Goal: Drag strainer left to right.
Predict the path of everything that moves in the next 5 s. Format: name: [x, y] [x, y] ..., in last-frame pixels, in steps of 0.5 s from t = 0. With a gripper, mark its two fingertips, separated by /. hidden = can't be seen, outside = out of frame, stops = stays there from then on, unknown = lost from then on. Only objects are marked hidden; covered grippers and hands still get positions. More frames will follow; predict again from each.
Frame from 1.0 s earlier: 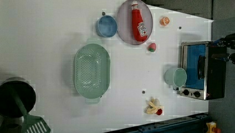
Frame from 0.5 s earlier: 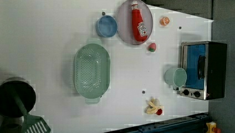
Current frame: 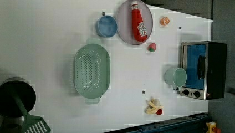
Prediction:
green oval strainer: [92, 71] [92, 71] [92, 71] [94, 71] [97, 72] [104, 74] [110, 74] [122, 70] [132, 69] [141, 69] [149, 70]
black robot gripper: outside [122, 82]/[137, 98] [108, 79]/[117, 97] [102, 72]/[108, 90] [101, 65]/[105, 81] [105, 69]/[109, 85] [113, 68]/[116, 84] [126, 64]/[128, 80] [135, 63]/[137, 78] [143, 63]/[144, 78] [150, 64]/[152, 79]

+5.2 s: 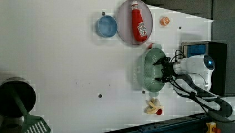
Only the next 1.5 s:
green oval strainer: [153, 70] [157, 69] stops
black robot gripper: [153, 64]/[155, 79] [158, 64]/[160, 78] [161, 66]/[165, 80] [195, 57]/[199, 76]

